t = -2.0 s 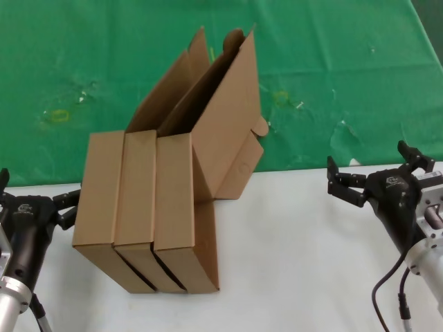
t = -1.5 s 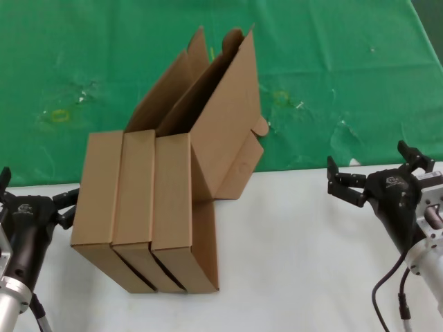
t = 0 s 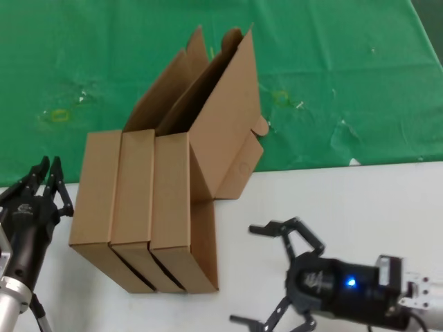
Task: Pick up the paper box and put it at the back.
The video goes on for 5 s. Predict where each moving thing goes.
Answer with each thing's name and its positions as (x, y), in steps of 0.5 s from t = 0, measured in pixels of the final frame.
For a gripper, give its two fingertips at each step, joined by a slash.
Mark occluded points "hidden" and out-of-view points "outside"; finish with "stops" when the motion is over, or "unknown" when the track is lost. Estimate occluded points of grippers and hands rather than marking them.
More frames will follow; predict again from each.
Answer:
brown cardboard box with open lid: (203, 173) (203, 173) (203, 173) (203, 173) (203, 173) (203, 173) (256, 122) (309, 72) (351, 41) (377, 39) (387, 48)
right gripper: (231, 318)/(250, 229) (195, 331)/(208, 243) (192, 320)/(206, 238) (187, 310)/(200, 237) (181, 295)/(192, 252) (185, 282)/(193, 270) (233, 223)/(240, 215) (281, 164)/(287, 160) (327, 123)/(332, 121) (372, 110)/(375, 107) (387, 115)/(390, 111)

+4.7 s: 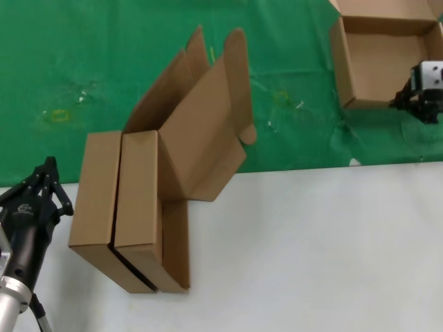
brown cardboard box with open lid: (388, 38) (386, 55) (377, 59) (370, 69) (368, 73) stops
left gripper: (49, 158)/(53, 158) (49, 158)/(53, 158) (49, 158)/(53, 158) (49, 158)/(53, 158) (42, 158)/(60, 159) (30, 159)/(71, 160) (14, 164)/(83, 164) (6, 168)/(89, 168) stops
right gripper: (390, 105)/(392, 101) (386, 122)/(388, 118) (384, 118)/(386, 111) (386, 128)/(385, 101) (387, 136)/(385, 93) (389, 143)/(386, 85) (353, 149)/(359, 87) (307, 155)/(328, 96) (288, 157)/(327, 107) (296, 157)/(351, 122) (321, 157)/(388, 136)

